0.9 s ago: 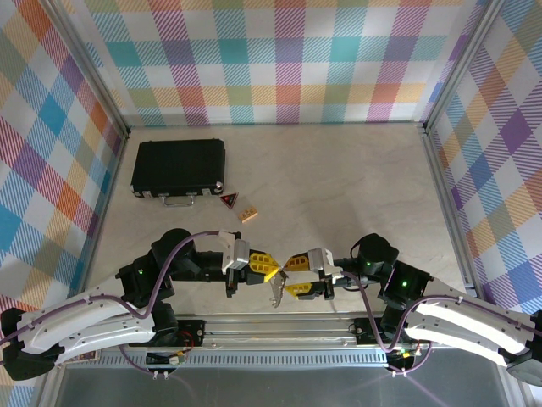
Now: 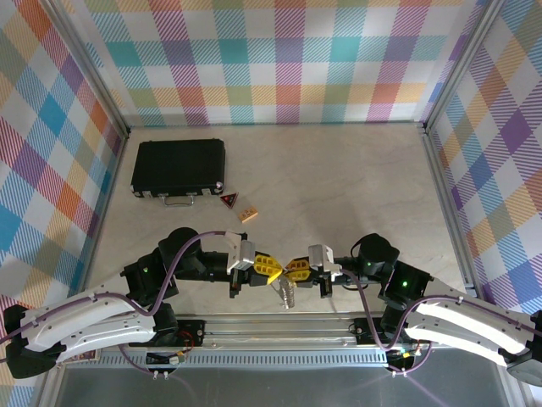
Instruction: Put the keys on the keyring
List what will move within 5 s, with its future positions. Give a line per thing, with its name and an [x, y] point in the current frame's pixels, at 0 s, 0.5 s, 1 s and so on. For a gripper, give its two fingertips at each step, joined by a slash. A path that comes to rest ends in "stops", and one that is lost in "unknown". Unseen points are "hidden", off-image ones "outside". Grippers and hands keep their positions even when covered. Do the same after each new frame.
metal keyring holder: [285, 289] [280, 284] [278, 278] [265, 245] [264, 220] [271, 218] [276, 216] [279, 228] [282, 244] [283, 249] [283, 249]
black-headed key: hidden [284, 268] [283, 264] [272, 233] hidden hidden hidden hidden hidden [292, 284] [292, 284]
robot's left gripper: [281, 269]/[281, 270] [276, 266]/[276, 267] [276, 264]/[277, 265] [248, 246]/[261, 268] [229, 238]/[251, 263] [228, 239]/[250, 264] [228, 239]/[250, 263] [228, 239]/[251, 263] [230, 240]/[253, 264] [223, 236]/[249, 256] [198, 227]/[231, 236]
robot's right gripper: [284, 275]/[284, 273] [287, 271]/[287, 271] [287, 266]/[287, 266] [272, 237]/[272, 237] [265, 208]/[265, 208] [274, 197]/[274, 197] [278, 214]/[278, 214] [286, 240]/[286, 240] [292, 276]/[292, 276] [290, 283]/[298, 282] [303, 261]/[329, 254]

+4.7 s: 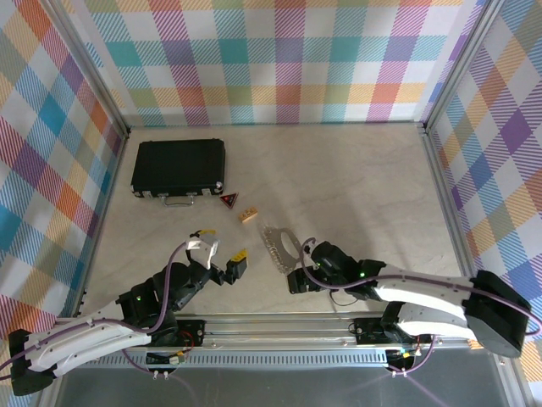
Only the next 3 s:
robot's left gripper: [216, 233]/[244, 249] [181, 223]/[216, 227] [152, 228]/[186, 221] [144, 228]/[176, 219] [151, 217]/[181, 209] [159, 211]/[189, 205] [163, 200]/[192, 195]
robot's right gripper: [290, 280]/[308, 276] [318, 241]/[346, 236] [353, 211]/[384, 215] [361, 203]/[392, 206] [362, 193]/[392, 195] stops

